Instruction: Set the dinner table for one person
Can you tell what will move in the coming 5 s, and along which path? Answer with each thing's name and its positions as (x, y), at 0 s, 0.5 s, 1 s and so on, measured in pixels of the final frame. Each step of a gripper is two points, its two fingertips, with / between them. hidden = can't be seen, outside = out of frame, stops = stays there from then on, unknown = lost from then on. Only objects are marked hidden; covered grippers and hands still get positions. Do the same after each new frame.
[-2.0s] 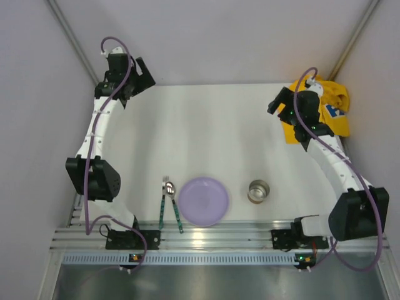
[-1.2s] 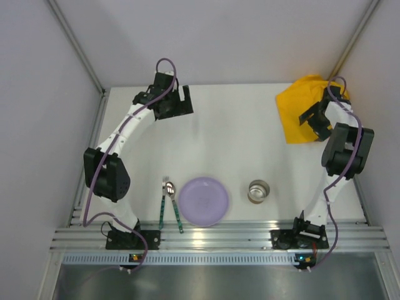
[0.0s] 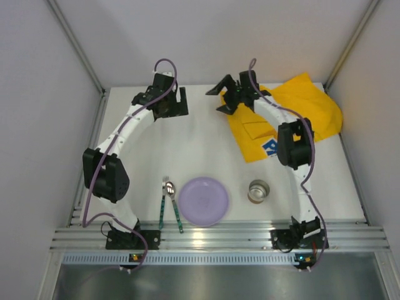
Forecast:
yellow cloth placemat: (281, 117) (267, 129) (267, 129) (264, 130) (212, 138) (213, 143) stops
metal cup: (258, 191) (258, 191) (258, 191) (258, 191) (258, 191) (258, 191) (258, 190) (259, 187) (254, 142) (245, 102) (251, 113)
robot's left gripper: (164, 115)/(185, 112) (183, 129)/(203, 127) (206, 135)/(220, 133) (213, 135)/(213, 135) (160, 134)/(160, 134) (156, 152)/(161, 150) (145, 136)/(163, 129) (144, 135)/(163, 128) (143, 131)/(162, 123) (156, 150)/(177, 145) (161, 151)/(181, 148)
robot's right gripper: (208, 95)/(218, 109) (248, 100)/(256, 116) (266, 122)/(275, 136) (267, 131)/(277, 145) (267, 134)/(277, 148) (270, 145)/(284, 158) (266, 179)/(279, 186) (267, 188)/(271, 190) (267, 150)/(268, 150) (253, 107)/(254, 107) (253, 122)/(266, 126)

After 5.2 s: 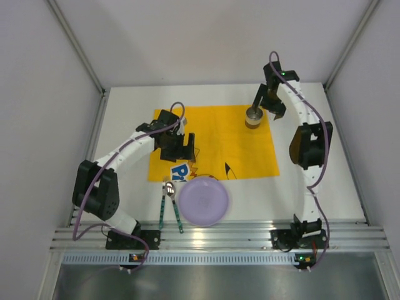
purple plate: (203, 201) (209, 200) (221, 185) (226, 148) (218, 143) (209, 138) stops
green-handled spoon: (174, 206) (174, 206) (174, 206) (174, 206) (174, 206) (174, 206) (174, 206) (174, 206) (174, 205) (219, 162) (244, 137)
green-handled fork: (163, 202) (163, 202) (163, 202) (163, 202) (163, 202) (163, 202) (163, 202) (163, 202) (156, 203) (151, 204) (151, 204)
robot's left gripper: (176, 161)/(195, 161) (188, 187)/(200, 188) (197, 191)/(197, 191) (204, 144)/(204, 144) (189, 138)/(189, 137) (165, 132)/(185, 128) (128, 136)/(149, 129) (121, 139)/(143, 131) (121, 140)/(142, 132) (127, 148)/(148, 140) (138, 166)/(157, 156)
robot's right gripper: (258, 113)/(275, 119) (289, 121)/(309, 131) (290, 140)/(310, 149) (290, 146)/(310, 155) (280, 155)/(299, 163) (204, 183)/(220, 174) (180, 210)/(191, 202) (170, 213)/(178, 208) (170, 205)/(170, 205) (221, 147)/(221, 147) (240, 140)/(241, 140)

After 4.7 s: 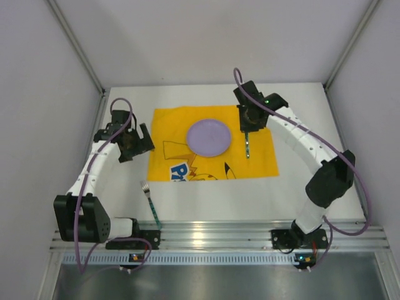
green-handled fork: (151, 204) (151, 204) (151, 204) (151, 204) (151, 204) (157, 202) (165, 148) (163, 134) (167, 141) stops
robot's left gripper: (133, 159)/(153, 150) (139, 169)/(158, 159) (139, 173)/(158, 163) (141, 187)/(160, 178) (147, 208)/(165, 198) (160, 204)/(160, 203) (166, 145)/(167, 145) (163, 135)/(164, 135) (154, 147)/(174, 146) (131, 147)/(152, 146) (133, 147)/(153, 146)
robot's right gripper: (245, 131)/(246, 131) (243, 138)/(243, 138) (238, 139)/(245, 139) (230, 136)/(239, 136) (236, 143)/(246, 143) (241, 149)/(250, 149) (241, 144)/(263, 143) (255, 152)/(279, 152) (256, 153)/(280, 154) (266, 135)/(291, 138) (277, 148)/(300, 156)

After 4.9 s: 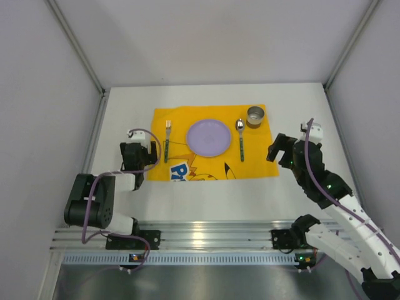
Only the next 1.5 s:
robot's right gripper: (271, 146)/(294, 152) (275, 156)/(299, 160) (281, 148)/(303, 149) (275, 142)/(297, 139)

